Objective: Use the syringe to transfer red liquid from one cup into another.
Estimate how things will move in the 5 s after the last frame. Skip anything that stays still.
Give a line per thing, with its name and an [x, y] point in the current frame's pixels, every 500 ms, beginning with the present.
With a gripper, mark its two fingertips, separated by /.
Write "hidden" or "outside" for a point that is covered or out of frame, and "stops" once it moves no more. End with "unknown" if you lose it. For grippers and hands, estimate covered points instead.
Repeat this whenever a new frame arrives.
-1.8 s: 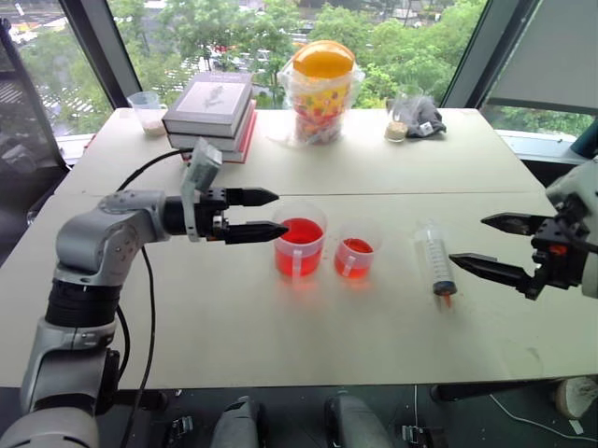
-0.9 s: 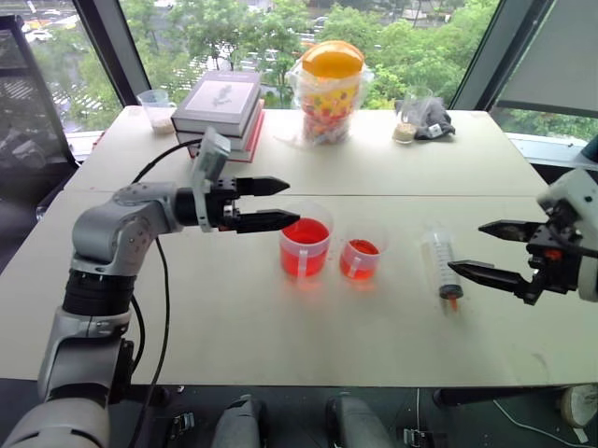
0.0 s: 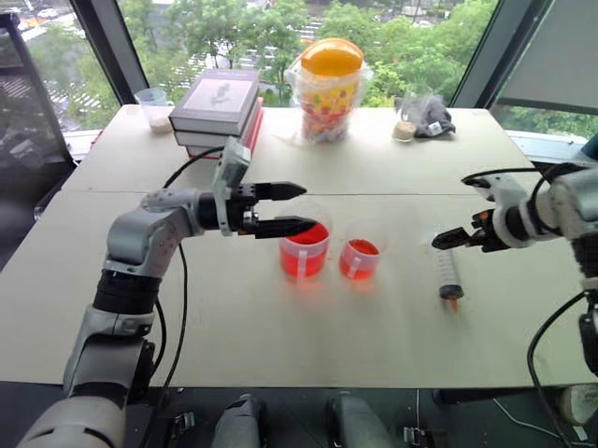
clear plastic syringe with orange tip: [441, 261] [448, 263] [452, 259] [363, 129] [313, 168] [302, 195] [303, 200] [304, 197] [304, 195] stops
left gripper: [307, 190]/[318, 222] [303, 191]/[314, 225] [298, 190]/[309, 224] [281, 153]/[294, 184] [273, 131]/[285, 161] [298, 131]/[309, 162] [306, 147]/[314, 163] [306, 148]/[314, 157] [306, 143]/[313, 152] [305, 140]/[312, 148] [304, 134]/[310, 145]
right gripper: [452, 237]/[432, 245] [443, 248]/[424, 259] [440, 235]/[427, 248] [369, 112]/[338, 121] [322, 151]/[291, 163] [312, 180]/[282, 192] [312, 185]/[283, 198] stops

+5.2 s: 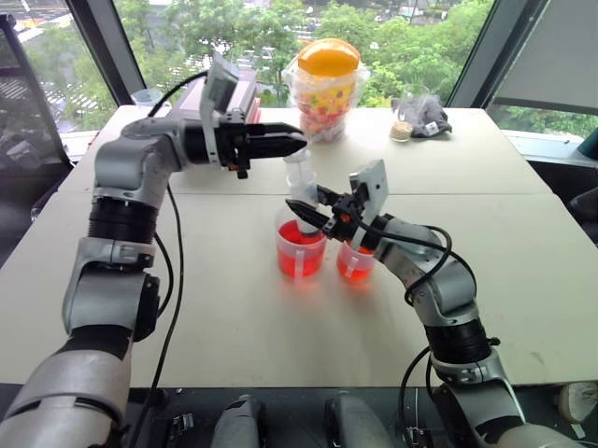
clear plastic syringe with orange tip: [303, 190] [320, 161] [356, 133] [386, 174] [382, 184] [385, 183] [384, 186] [383, 188] [385, 186] [419, 164] [463, 165]
left gripper: [304, 132]/[308, 144] [290, 116]/[300, 140] [300, 105]/[312, 135] [357, 92]/[369, 125] [397, 108]/[409, 137] [409, 121]/[417, 131] [407, 127]/[415, 138] [405, 134]/[413, 145] [380, 121]/[391, 140] [332, 122]/[344, 150] [316, 161]/[326, 191]
right gripper: [313, 185]/[285, 200] [329, 157]/[298, 169] [366, 130]/[332, 140] [396, 169]/[363, 176] [391, 178]/[358, 185] [393, 179]/[360, 186] [393, 177]/[359, 185] [393, 176]/[358, 185] [395, 172]/[360, 181] [426, 150]/[397, 156] [462, 149]/[441, 155]

